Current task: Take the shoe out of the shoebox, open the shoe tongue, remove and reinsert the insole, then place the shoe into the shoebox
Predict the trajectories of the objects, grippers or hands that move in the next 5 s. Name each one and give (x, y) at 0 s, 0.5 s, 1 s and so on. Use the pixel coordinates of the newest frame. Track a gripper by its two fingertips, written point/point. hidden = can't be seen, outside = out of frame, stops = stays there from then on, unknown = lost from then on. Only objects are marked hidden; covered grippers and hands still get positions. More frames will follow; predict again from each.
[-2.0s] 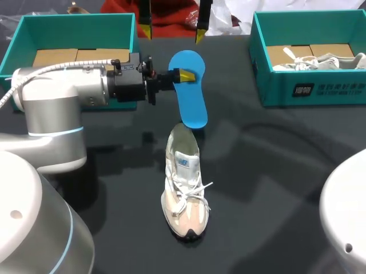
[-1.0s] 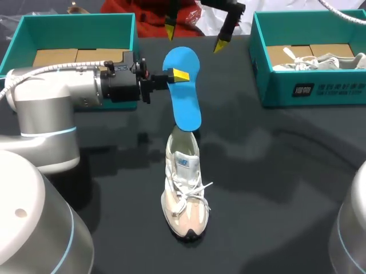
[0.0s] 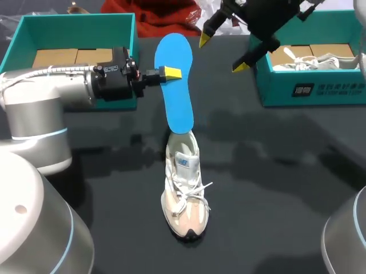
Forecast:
blue and black insole: (176, 82) (169, 70) (163, 56) (158, 45) (157, 38) (157, 41) (157, 50) (158, 59) (158, 64) (158, 64) (161, 65)
robot's left gripper: (181, 75)/(181, 74) (175, 65)/(175, 64) (168, 54)/(168, 53) (166, 42)/(166, 43) (164, 43)/(164, 45) (164, 45)/(164, 47) (166, 54)/(167, 56) (166, 57)/(166, 60) stops
robot's right gripper: (200, 47)/(229, 69) (209, 50)/(230, 75) (215, 53)/(228, 79) (220, 55)/(225, 83) (223, 58)/(225, 86) (225, 60)/(226, 87) stops

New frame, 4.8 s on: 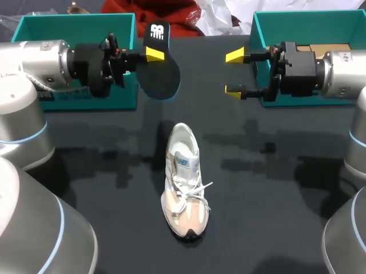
blue and black insole: (158, 64) (165, 66) (174, 68) (180, 66) (184, 67) (185, 66) (186, 66) (188, 67) (192, 67) (196, 66) (196, 66)
robot's left gripper: (164, 59)/(164, 61) (170, 62)/(170, 63) (179, 64)/(179, 65) (184, 62)/(184, 63) (189, 62)/(189, 64) (190, 61)/(190, 63) (190, 61)/(190, 63) (182, 58)/(182, 70) (160, 55)/(160, 86) (156, 54)/(154, 86) (146, 60)/(141, 95)
robot's right gripper: (225, 60)/(225, 88) (217, 62)/(219, 86) (209, 63)/(211, 86) (198, 66)/(201, 88) (184, 68)/(188, 86) (184, 74)/(185, 82) (183, 76)/(183, 77) (184, 76)/(184, 77) (191, 82)/(192, 83) (194, 77)/(194, 78) (195, 78)/(195, 79)

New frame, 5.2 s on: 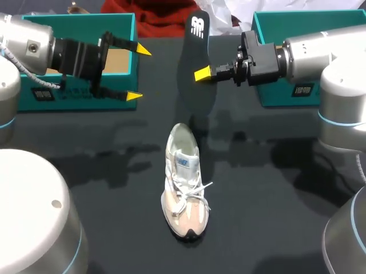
blue and black insole: (196, 66) (198, 71) (200, 74) (200, 78) (194, 86) (193, 88) (188, 92) (184, 96) (178, 96) (177, 95) (180, 98)
robot's left gripper: (149, 58)/(141, 94) (141, 68)/(134, 101) (145, 76)/(139, 106) (150, 90)/(144, 119) (151, 105)/(144, 133) (153, 111)/(145, 140) (156, 122)/(150, 149) (157, 127)/(153, 154) (161, 135)/(158, 160) (162, 136)/(159, 162) (163, 137)/(160, 162)
robot's right gripper: (195, 78)/(195, 79) (196, 82)/(196, 82) (193, 82)/(193, 83) (197, 95)/(197, 95) (190, 104)/(190, 104) (188, 108)/(188, 107) (181, 117)/(181, 116) (180, 117)/(180, 116) (175, 116)/(175, 116) (172, 115)/(171, 114) (177, 116)/(177, 116)

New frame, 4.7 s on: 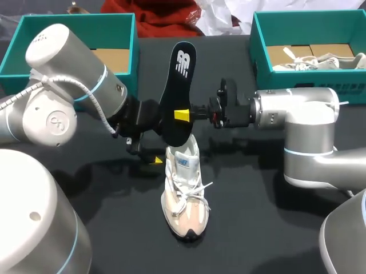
blue and black insole: (178, 96) (182, 99) (184, 103) (184, 108) (183, 116) (182, 121) (180, 127) (179, 132) (182, 131) stops
robot's right gripper: (174, 115)/(174, 114) (179, 117)/(179, 116) (181, 121)/(181, 120) (181, 128)/(181, 127) (180, 136)/(180, 135) (179, 143)/(179, 143) (180, 153)/(180, 152) (177, 154)/(178, 154) (178, 152)/(178, 151) (176, 147)/(177, 144) (176, 137)/(176, 135)

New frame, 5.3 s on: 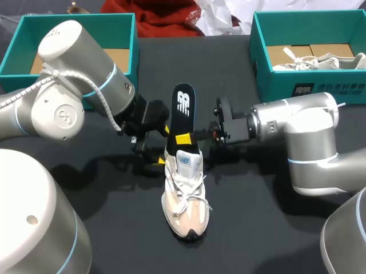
blue and black insole: (183, 135) (184, 147) (183, 146) (184, 149) (183, 159) (183, 159) (184, 163) (185, 172) (185, 173) (185, 178) (185, 177)
robot's right gripper: (176, 141)/(176, 140) (176, 154)/(176, 154) (175, 146)/(175, 143) (177, 137)/(177, 137) (177, 151)/(177, 151) (175, 145)/(175, 143) (175, 143)/(175, 142) (175, 154)/(175, 153) (176, 143)/(176, 141) (176, 153)/(176, 153) (173, 147)/(173, 144)

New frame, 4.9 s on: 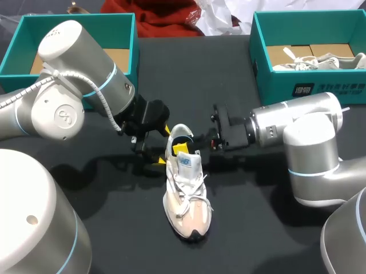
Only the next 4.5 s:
robot's left gripper: (167, 138)/(163, 163) (167, 138)/(163, 163) (167, 138)/(163, 163) (162, 134)/(156, 159) (143, 124)/(135, 149) (122, 110)/(110, 135) (99, 96)/(85, 121) (82, 82)/(64, 106) stops
robot's right gripper: (173, 151)/(174, 147) (176, 139)/(176, 139) (173, 152)/(173, 150) (173, 139)/(174, 133) (183, 129)/(186, 124) (198, 119)/(203, 115) (204, 110)/(211, 108) (198, 114)/(200, 114) (190, 115)/(190, 115) (177, 131)/(177, 131)

